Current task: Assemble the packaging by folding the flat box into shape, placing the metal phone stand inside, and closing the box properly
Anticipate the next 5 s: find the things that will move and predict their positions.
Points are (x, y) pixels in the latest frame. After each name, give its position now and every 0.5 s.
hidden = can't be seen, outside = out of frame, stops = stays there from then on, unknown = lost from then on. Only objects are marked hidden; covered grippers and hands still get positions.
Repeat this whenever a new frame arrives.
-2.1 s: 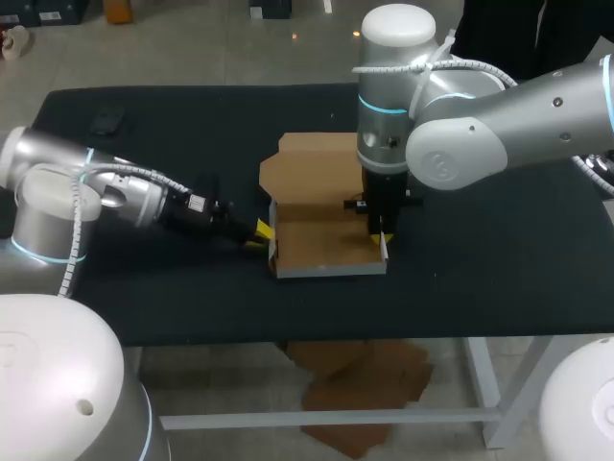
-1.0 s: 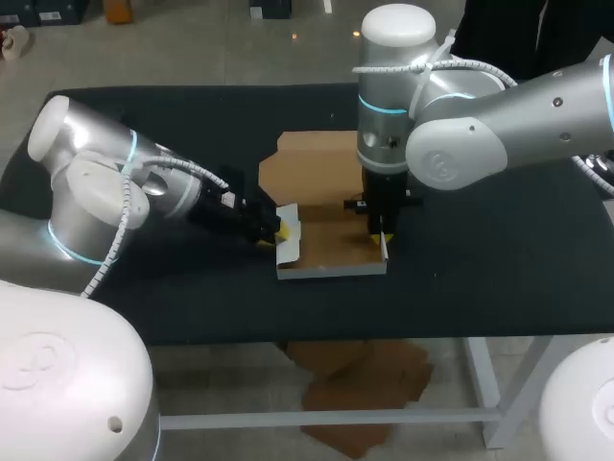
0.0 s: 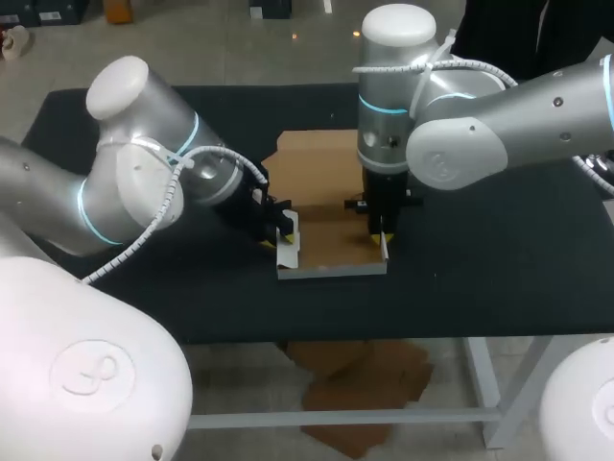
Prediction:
robot's left gripper: (280, 237) (276, 238) (275, 240) (276, 240) (275, 240) (276, 241) (276, 241) (277, 240) (274, 240) (270, 239) (265, 239)
robot's right gripper: (385, 238) (384, 238) (384, 238) (384, 238) (384, 238) (384, 224) (411, 219) (421, 220) (440, 227) (457, 237) (466, 245)

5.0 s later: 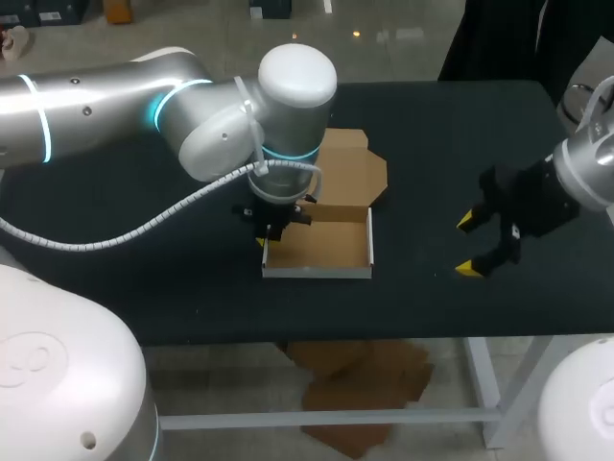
robot's left gripper: (265, 239) (264, 238) (267, 236) (261, 237) (262, 233) (250, 234) (222, 245) (192, 249) (171, 245) (160, 235) (153, 231)
robot's right gripper: (466, 245) (467, 244) (467, 244) (467, 244) (467, 244) (467, 244) (467, 244) (485, 234) (517, 229) (543, 219) (557, 223)

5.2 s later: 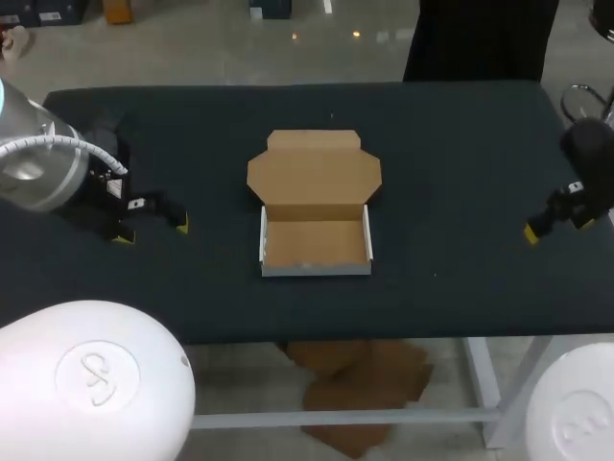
robot's left gripper: (153, 228) (149, 228) (145, 225) (145, 218) (136, 208) (133, 196) (125, 189) (105, 181) stops

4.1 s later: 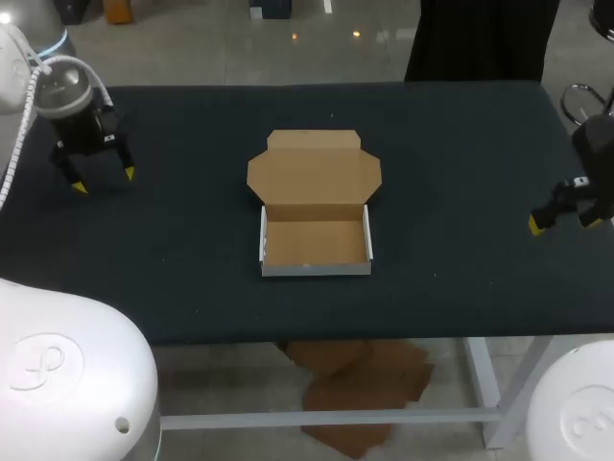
robot's left gripper: (104, 178) (104, 178) (104, 178) (103, 178) (103, 174) (98, 159) (92, 151) (93, 147) (94, 144) (94, 140) (95, 137)

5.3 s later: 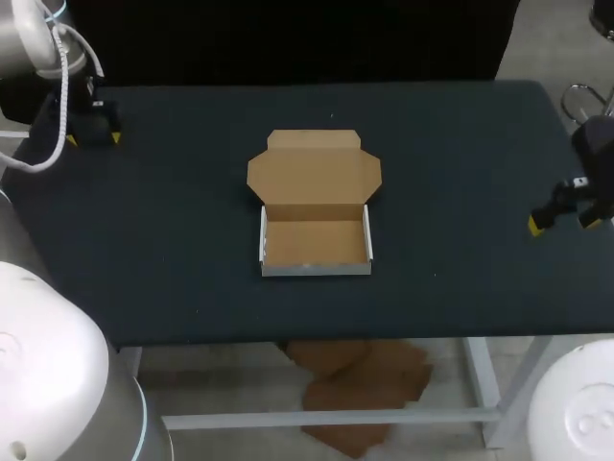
robot's left gripper: (94, 136) (96, 133) (97, 131) (99, 129) (101, 127) (102, 125) (103, 124) (103, 123) (104, 123) (99, 123) (99, 120)

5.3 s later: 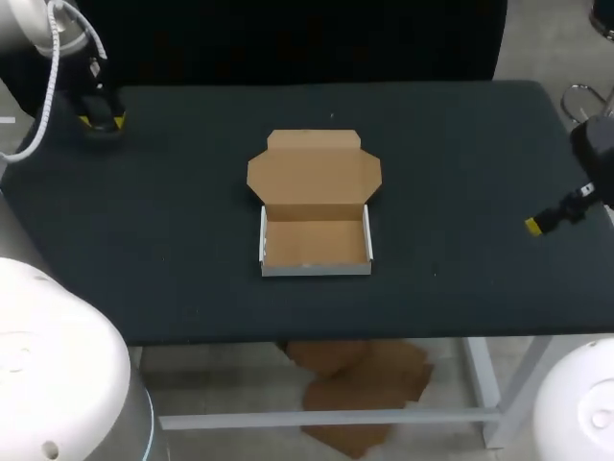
dark metal phone stand: (104, 125) (115, 126) (126, 132) (136, 139) (145, 144) (155, 149) (173, 157) (201, 175) (234, 188) (265, 200) (286, 213)
robot's left gripper: (104, 119) (117, 119) (128, 126) (138, 135) (144, 141) (156, 144) (174, 150) (204, 167) (236, 180) (266, 190) (288, 204)
robot's right gripper: (556, 212) (557, 224) (558, 224) (527, 244) (506, 245) stops

